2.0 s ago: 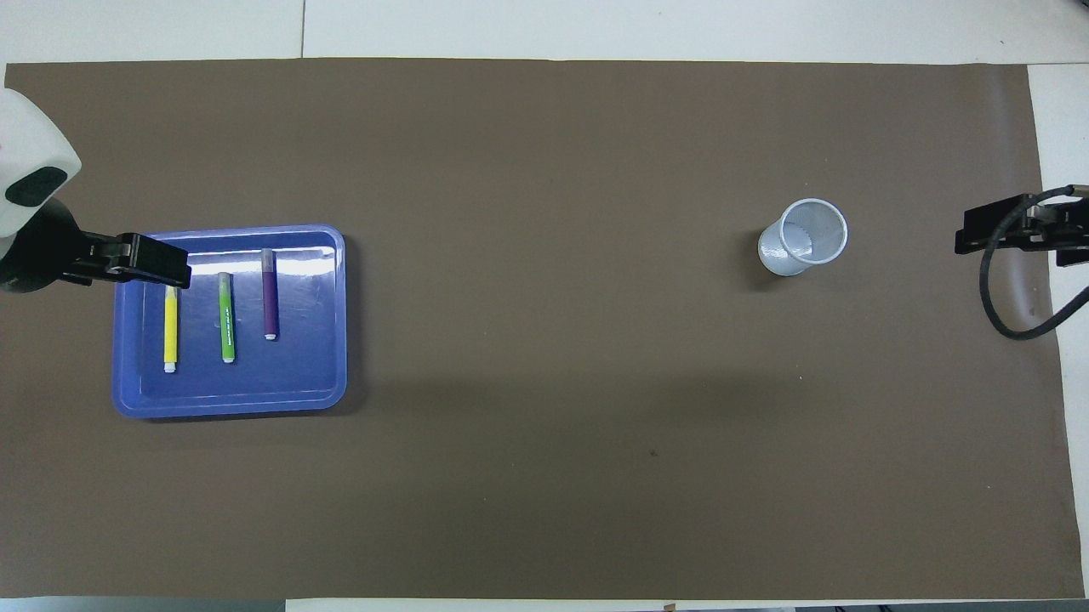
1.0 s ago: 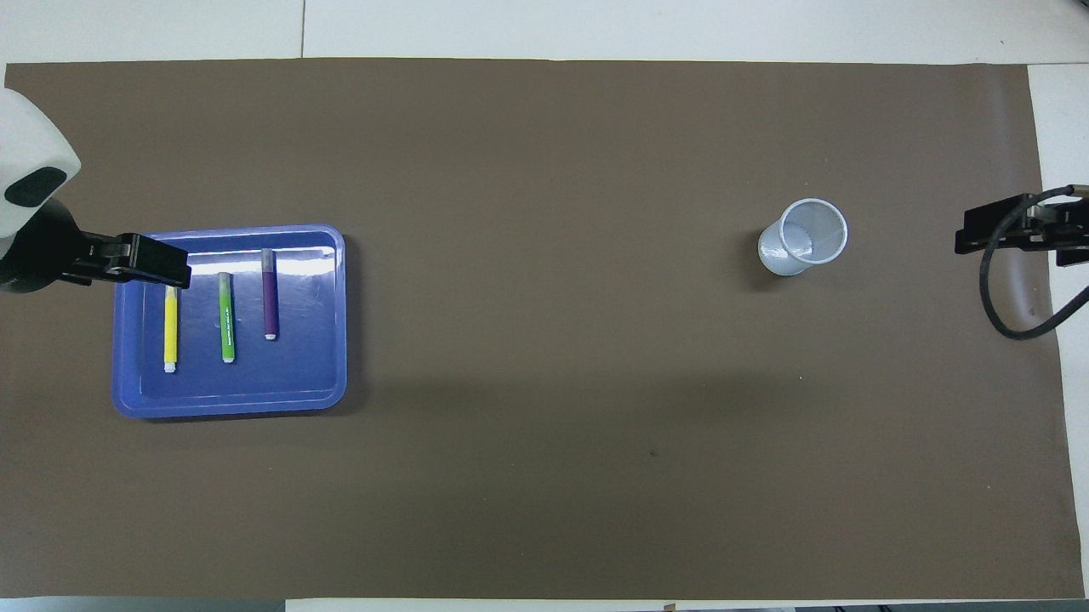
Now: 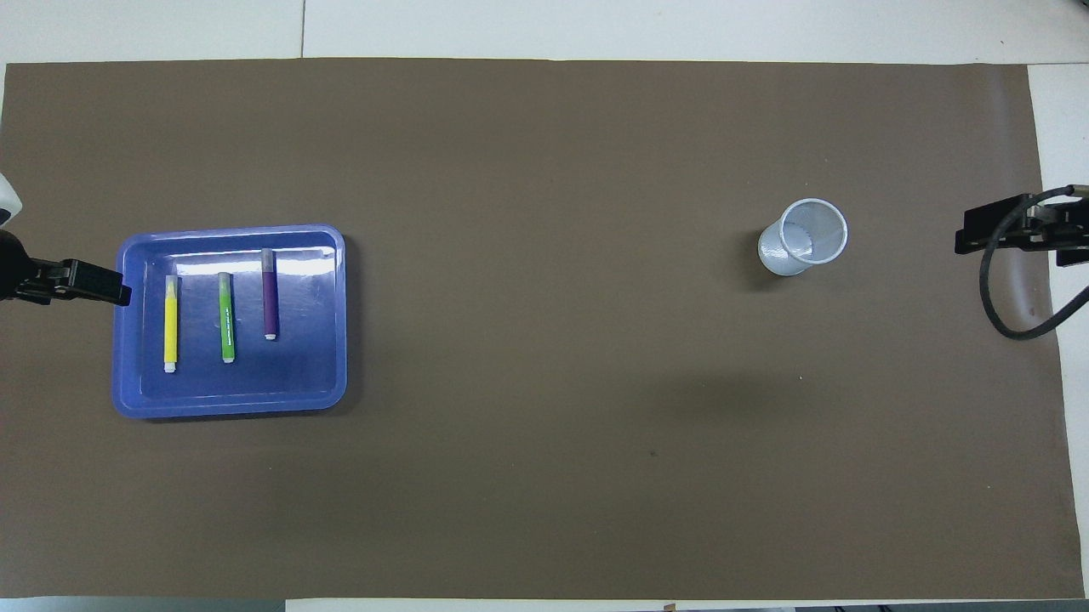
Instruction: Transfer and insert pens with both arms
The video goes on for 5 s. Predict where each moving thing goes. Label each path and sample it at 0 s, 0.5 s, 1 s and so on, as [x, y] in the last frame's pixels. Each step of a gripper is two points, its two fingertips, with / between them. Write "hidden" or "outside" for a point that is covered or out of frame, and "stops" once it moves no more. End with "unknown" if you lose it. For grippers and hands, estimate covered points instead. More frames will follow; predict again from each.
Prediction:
yellow pen: [170, 325] [170, 325] [170, 325] [170, 325] [170, 325] [165, 306] [168, 269] [266, 241] [475, 237] [545, 289] [578, 304]
robot's left gripper: [121, 294]/[45, 294] [164, 301]/[103, 299] [183, 307]/[132, 306] [188, 311]/[144, 309] [177, 309]/[161, 309] [174, 306]/[164, 306] [172, 252]/[160, 255] [307, 204]/[300, 218] [465, 223]/[461, 240] [552, 285]/[553, 300] [574, 295]/[575, 311]
robot's right gripper: [1057, 255]/[964, 244] [1057, 255]/[964, 244] [1057, 255]/[964, 244] [1057, 255]/[964, 244] [1056, 257]/[963, 246] [1055, 257]/[961, 245] [995, 256]/[906, 249] [939, 258]/[862, 242] [816, 255]/[751, 207] [696, 263]/[630, 216] [651, 284]/[580, 244]

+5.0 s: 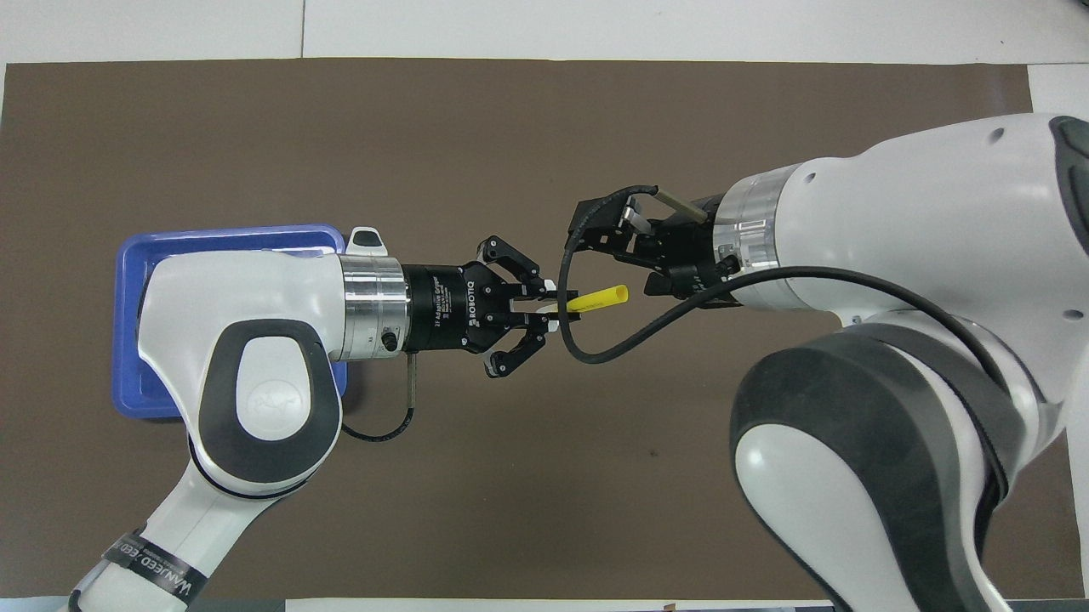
yellow pen: [578, 304] [578, 302] [580, 300] [594, 308] [737, 277] [832, 253] [824, 243] [817, 246] [814, 256] stops
robot's left gripper: [574, 295]/[575, 311] [573, 293]/[575, 308] [571, 290]/[573, 305] [571, 267]/[580, 322] [501, 243]/[504, 324] [386, 243]/[359, 315] [253, 250]/[202, 301] [202, 270]/[134, 291] [239, 285]/[177, 296] [252, 300]/[199, 306] [240, 302]/[205, 306]
robot's right gripper: [651, 283]/[580, 243] [630, 288]/[584, 264] [620, 280]/[607, 274] [643, 284]/[630, 279] [761, 254]/[748, 255] [878, 215]/[866, 219] [854, 207]/[843, 211] [844, 232]/[833, 236] [849, 234]/[823, 242] [892, 206]/[827, 227] [973, 196]/[890, 205]

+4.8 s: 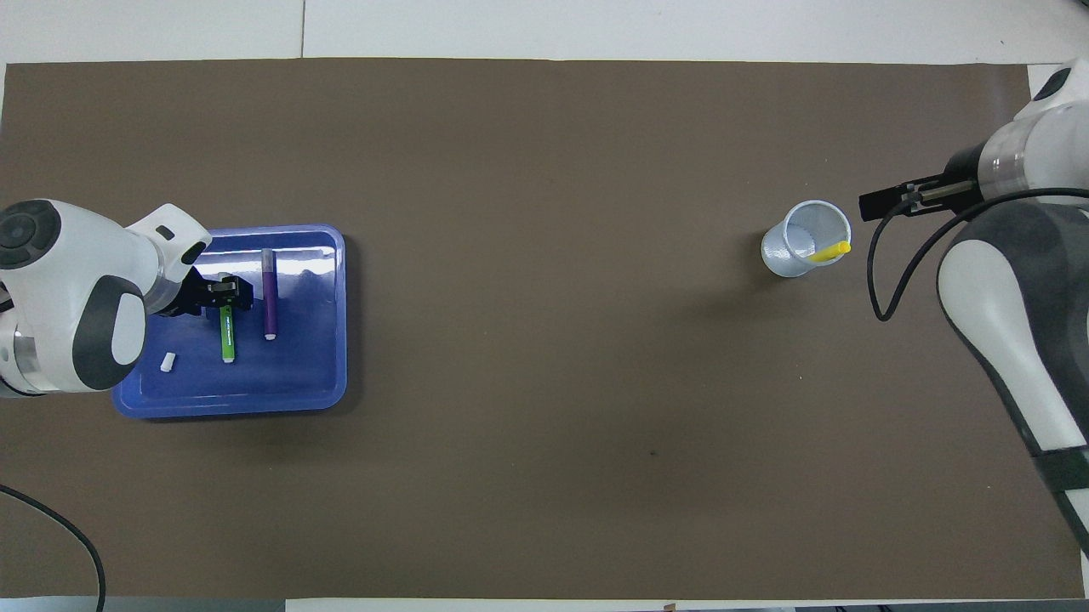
green pen: [226, 318] [226, 318] [217, 312] [221, 289] [300, 244] [440, 229] [571, 249] [611, 268] stops
robot's left gripper: [245, 301]/[198, 306] [230, 305]/[219, 306] [229, 303]/[218, 305] [211, 277]/[200, 280] [287, 218]/[280, 229] [435, 214]/[432, 229] [564, 243]/[565, 258] [605, 266]/[607, 281] [608, 263]/[611, 278] stops
robot's right gripper: [939, 195]/[865, 210] [1011, 213]/[921, 217] [1032, 242]/[937, 238] [1029, 247]/[935, 244] [1013, 251]/[922, 246] [1029, 253]/[934, 250] [934, 238]/[848, 229] [788, 252]/[707, 228] [714, 247]/[637, 225] [692, 254]/[620, 235] [660, 255]/[625, 247]

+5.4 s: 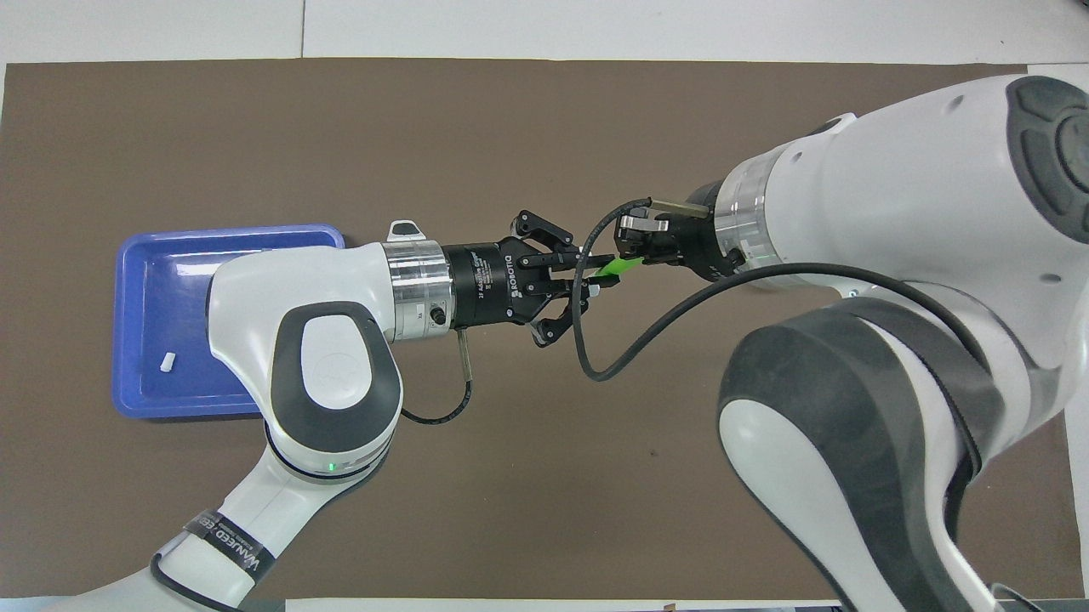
green pen: [619, 265] [624, 262] [711, 244] [813, 221] [824, 216] [830, 222] stops
purple pen: hidden [269, 296] hidden hidden [269, 296] [269, 296] [269, 296] [271, 296] [275, 296] [274, 287] [266, 269]
robot's left gripper: [611, 258]/[615, 272] [614, 246]/[624, 285] [544, 214]/[554, 294] [424, 229]/[401, 298] [315, 240]/[260, 280] [272, 262]/[208, 269] [297, 287]/[239, 284] [301, 288]/[261, 286] [284, 286]/[273, 285] [280, 280]/[270, 280] [269, 256]/[258, 258]
robot's right gripper: [647, 251]/[632, 247] [658, 246]/[643, 242] [784, 222]/[769, 225] [860, 196]/[847, 203] [851, 203]/[839, 210] [862, 206]/[850, 212] [855, 210]/[844, 216] [859, 215]/[843, 221] [893, 198]/[831, 216] [937, 190]/[864, 201] [991, 226]/[906, 229]

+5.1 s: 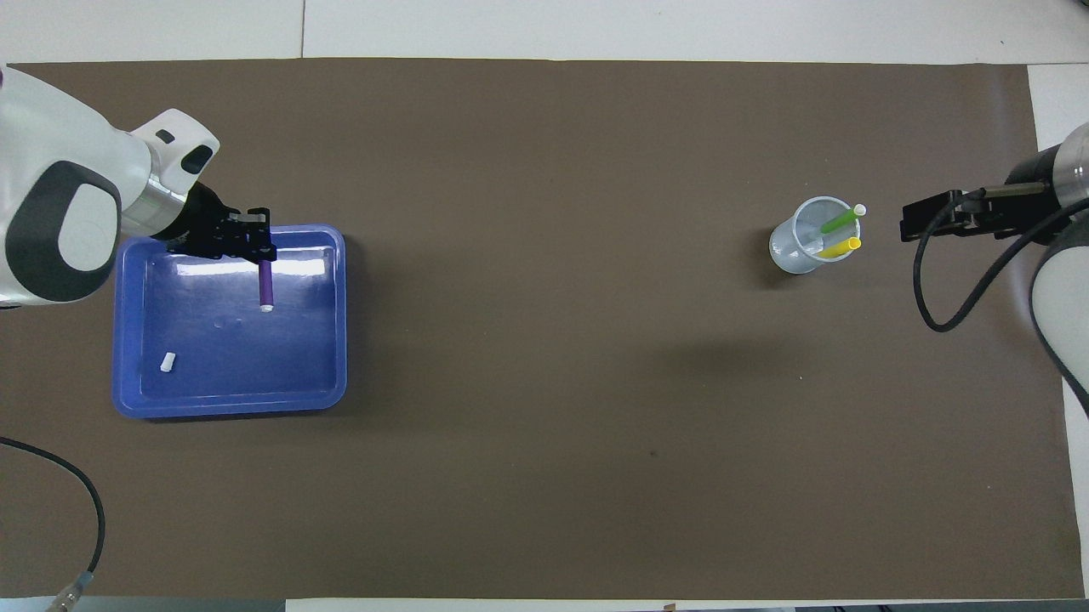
purple pen: [265, 267] [341, 244] [447, 255] [553, 266] [655, 277] [654, 277] [655, 278] [657, 279] [696, 266] [790, 236] [831, 218]
robot's left gripper: [272, 250]/[261, 253] [371, 228]/[364, 240] [503, 222]/[502, 236] [615, 252]/[617, 266] [646, 270]/[649, 284] [644, 269]/[648, 283] [648, 271]/[652, 285] [649, 272]/[653, 285] [639, 250]/[659, 304] [578, 211]/[598, 286] [458, 210]/[436, 279]
robot's right gripper: [996, 231]/[910, 233] [1028, 242]/[935, 243] [1028, 243]/[934, 246] [893, 267]/[814, 245] [784, 266]/[707, 241] [753, 251]/[680, 235] [709, 261]/[666, 253] [691, 257]/[677, 255] [718, 246]/[705, 244] [839, 208]/[825, 210] [871, 189]/[859, 193]

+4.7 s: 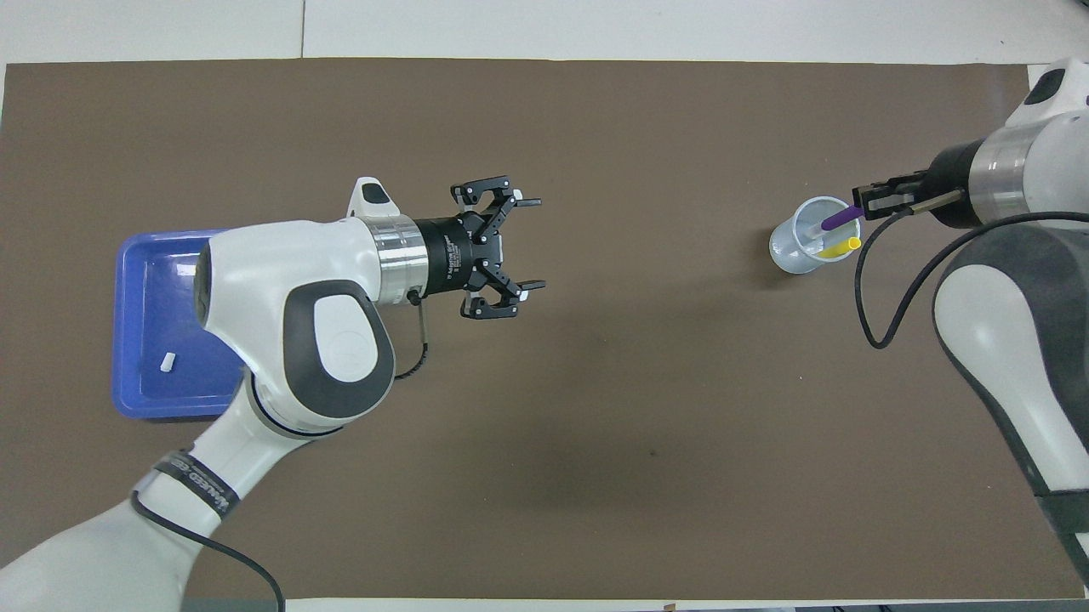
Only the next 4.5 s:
yellow pen: [825, 253] [825, 253] [825, 253] [824, 255] [824, 255] [821, 254] [810, 240] stops
green pen: [830, 228] [829, 229] hidden hidden hidden [817, 245] stops
robot's left gripper: [536, 201]/[542, 276] [424, 211]/[386, 273] [328, 206]/[260, 242] [230, 222]/[141, 223] [223, 275]/[135, 270] [169, 273]/[79, 269] [167, 269]/[74, 257] [176, 272]/[81, 258] [171, 272]/[77, 261] [157, 275]/[63, 267]
robot's right gripper: [871, 194]/[858, 198] [857, 190]/[846, 194] [824, 209]/[813, 214] [817, 216]/[806, 221] [836, 207]/[794, 227] [873, 179]/[808, 210] [954, 188]/[873, 204] [996, 214]/[906, 218] [1005, 229]/[912, 228] [1006, 231]/[914, 230]

